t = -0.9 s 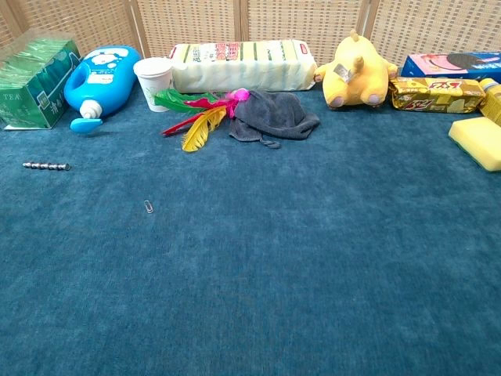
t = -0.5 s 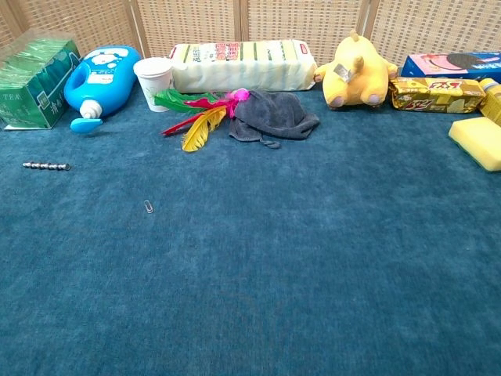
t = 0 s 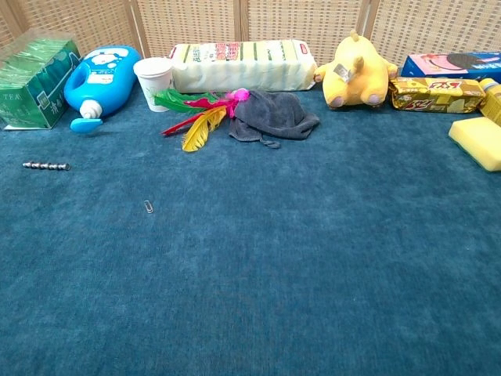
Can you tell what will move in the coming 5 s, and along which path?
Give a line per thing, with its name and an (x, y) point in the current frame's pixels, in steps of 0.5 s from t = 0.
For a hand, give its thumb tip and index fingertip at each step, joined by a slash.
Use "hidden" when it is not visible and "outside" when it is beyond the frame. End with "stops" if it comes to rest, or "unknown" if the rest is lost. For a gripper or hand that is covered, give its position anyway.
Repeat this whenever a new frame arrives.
left hand: outside (7, 159)/(16, 134) (16, 162)/(23, 141) (19, 167)/(25, 149) (22, 167)/(26, 155) (23, 167)/(27, 156) stops

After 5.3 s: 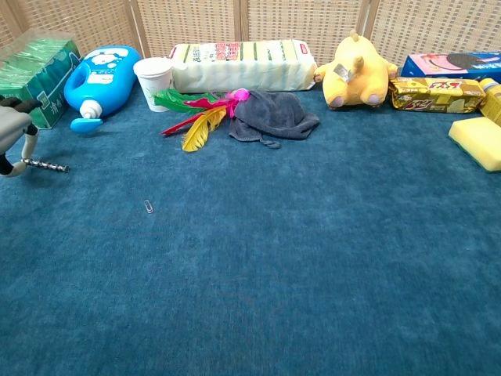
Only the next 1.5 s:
beaded metal rod: (45, 165) (36, 158) (44, 135) (77, 117)
left hand: (25, 164)/(26, 158) (13, 149)/(16, 142) (21, 121)/(23, 115) (56, 99)/(58, 92)

